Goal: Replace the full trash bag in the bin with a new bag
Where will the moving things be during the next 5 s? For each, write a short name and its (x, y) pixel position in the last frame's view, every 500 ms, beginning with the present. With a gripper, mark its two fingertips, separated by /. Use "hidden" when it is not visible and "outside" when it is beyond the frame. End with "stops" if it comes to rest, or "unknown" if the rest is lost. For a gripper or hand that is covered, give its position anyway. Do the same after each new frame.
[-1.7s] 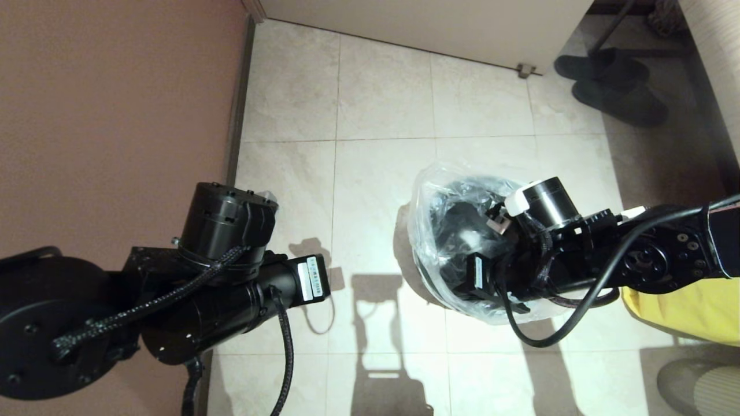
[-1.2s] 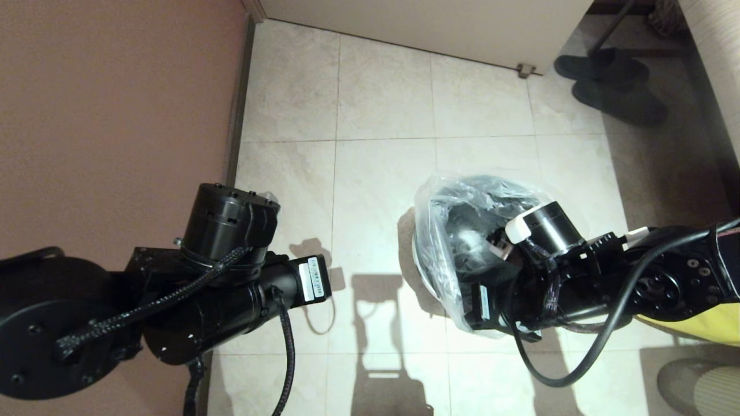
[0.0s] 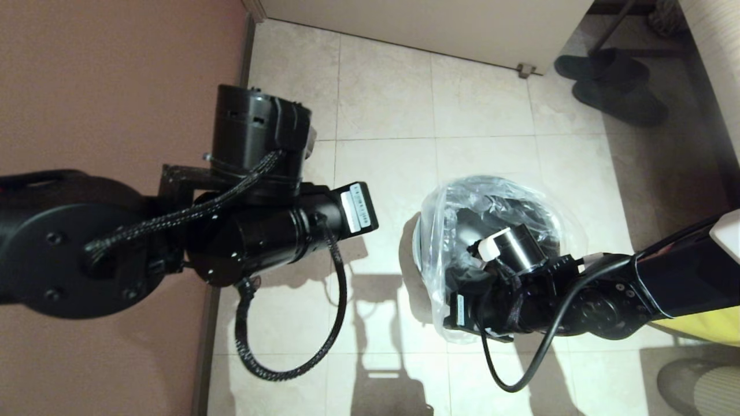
robot's left gripper: (362, 209)/(363, 209) (434, 192)/(435, 192) (455, 201)/(456, 201) (443, 211)/(444, 210) (447, 200)/(448, 200) (454, 203)/(455, 203) (426, 204)/(427, 204) (419, 215)/(420, 215) (412, 212)/(413, 212) (414, 218)/(415, 217) (415, 228)/(416, 228)
robot's right gripper: (444, 323)/(445, 323) (443, 322)/(444, 322) (447, 320)/(448, 321) (447, 327)/(448, 327) (446, 327)/(447, 327) (448, 327)/(448, 328) (449, 328)/(450, 328) (449, 330)/(450, 330) (450, 331)/(451, 331) (452, 334)/(453, 334) (450, 339)/(451, 340)

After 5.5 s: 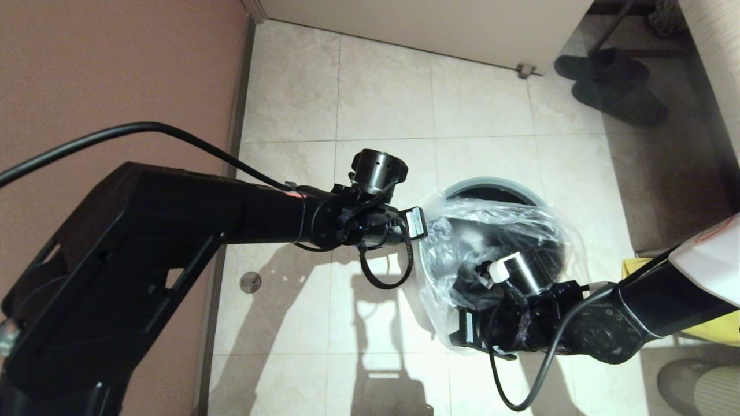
robot's left gripper: (414, 232)/(414, 232) (409, 226)/(410, 226) (410, 228)/(411, 228) (409, 237)/(410, 237) (407, 222)/(408, 222) (392, 220)/(393, 219) (321, 194)/(322, 193) (238, 179)/(239, 178) (177, 193)/(178, 193) (137, 180)/(138, 180) (133, 196)/(134, 195)
robot's right gripper: (449, 340)/(450, 340) (457, 339)/(458, 339) (475, 318)/(475, 318) (496, 289)/(497, 290) (508, 276)/(509, 277) (519, 257)/(520, 258) (493, 227)/(494, 227) (484, 230)/(484, 231) (480, 267)/(481, 267) (454, 290)/(455, 290) (463, 280)/(464, 281)

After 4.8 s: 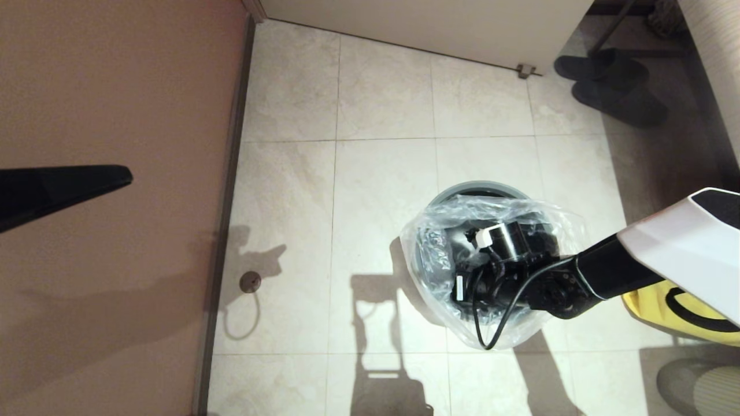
robot's left gripper: (121, 175)/(122, 174) (146, 220)/(147, 219) (171, 278)/(172, 278) (143, 281)/(144, 281) (76, 279)/(78, 279) outside outside outside outside outside outside
robot's right gripper: (456, 287)/(457, 287) (482, 265)/(483, 265) (544, 257)/(545, 258) (597, 255)/(598, 256) (648, 231)/(650, 231) outside outside outside outside outside outside

